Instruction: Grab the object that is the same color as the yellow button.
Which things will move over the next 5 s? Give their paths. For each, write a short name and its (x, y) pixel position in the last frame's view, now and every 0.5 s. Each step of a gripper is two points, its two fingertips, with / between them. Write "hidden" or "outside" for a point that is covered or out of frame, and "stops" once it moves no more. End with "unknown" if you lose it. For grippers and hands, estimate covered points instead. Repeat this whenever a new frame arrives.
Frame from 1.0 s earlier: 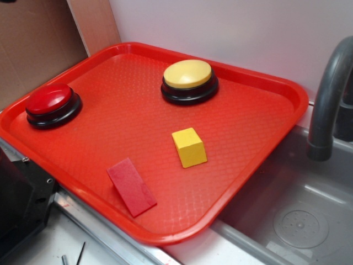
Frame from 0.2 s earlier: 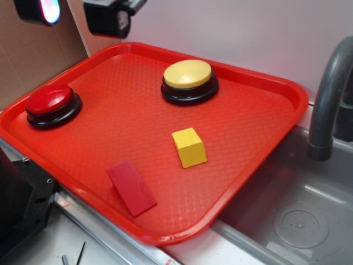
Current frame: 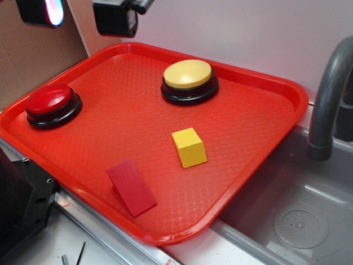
yellow block: (189, 147) (189, 147) (189, 147) (189, 147) (189, 147) (189, 147) (189, 147) (189, 147) (189, 147) (190, 148) (169, 124)
black two-finger gripper: (48, 26)/(108, 35) (41, 41)/(100, 50) (124, 79)/(179, 96) (134, 95)/(187, 104) (144, 111)/(195, 111) (156, 125)/(206, 119) (176, 131)/(229, 125) (154, 135)/(209, 130) (152, 146)/(205, 140) (167, 158)/(213, 155) (149, 132)/(189, 137)

